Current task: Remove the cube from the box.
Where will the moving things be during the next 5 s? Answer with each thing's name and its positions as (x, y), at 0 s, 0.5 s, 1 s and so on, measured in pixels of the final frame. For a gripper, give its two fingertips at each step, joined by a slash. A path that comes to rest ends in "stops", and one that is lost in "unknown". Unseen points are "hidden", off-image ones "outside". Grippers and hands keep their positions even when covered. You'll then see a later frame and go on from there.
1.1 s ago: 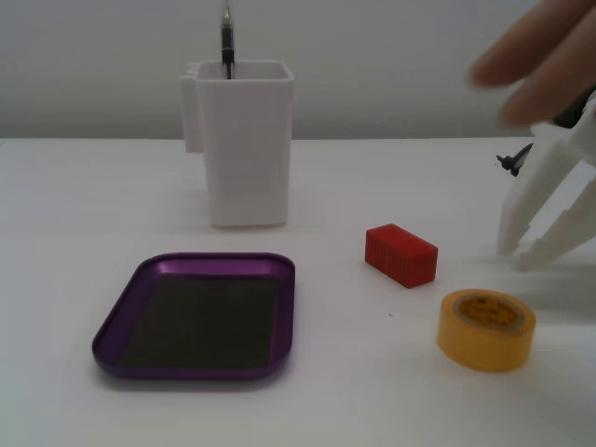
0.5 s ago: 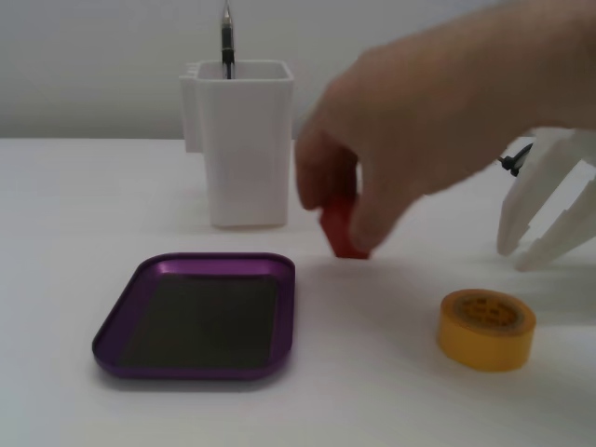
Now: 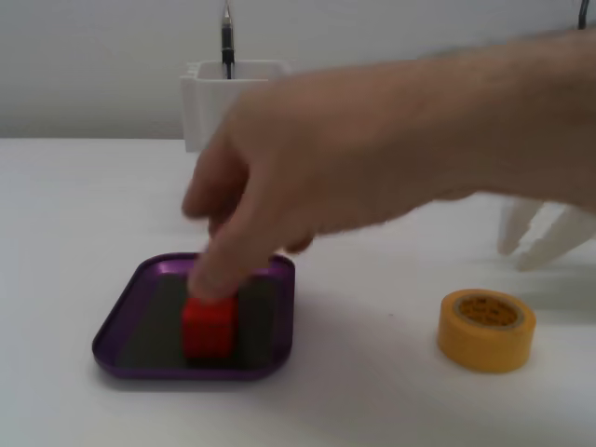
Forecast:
white robot gripper: (504, 252)/(521, 268) (504, 252)/(521, 268) (504, 252)/(521, 268) (504, 252)/(521, 268) (504, 252)/(521, 268) (504, 252)/(521, 268) (504, 252)/(521, 268) (504, 252)/(521, 268) (504, 252)/(521, 268) (497, 237)/(513, 253) (482, 198)/(495, 216)

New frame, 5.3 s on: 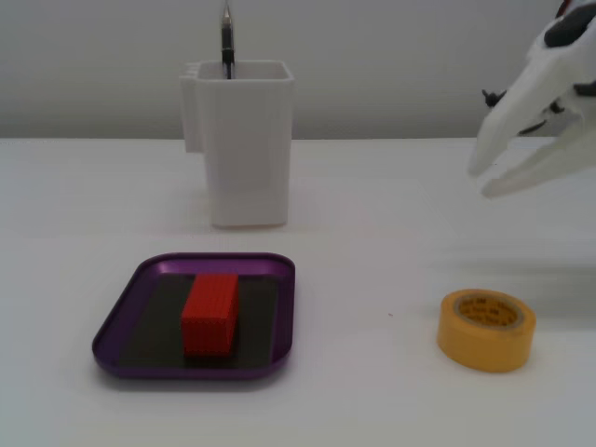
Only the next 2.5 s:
red block: (210, 315) (210, 315) (210, 315) (213, 315) (224, 317) (235, 319)
white robot gripper: (472, 174)/(484, 194) (378, 146)/(413, 168) (174, 228)/(267, 262) (157, 287)/(244, 311) (178, 301)/(253, 318) (199, 316)/(263, 325)

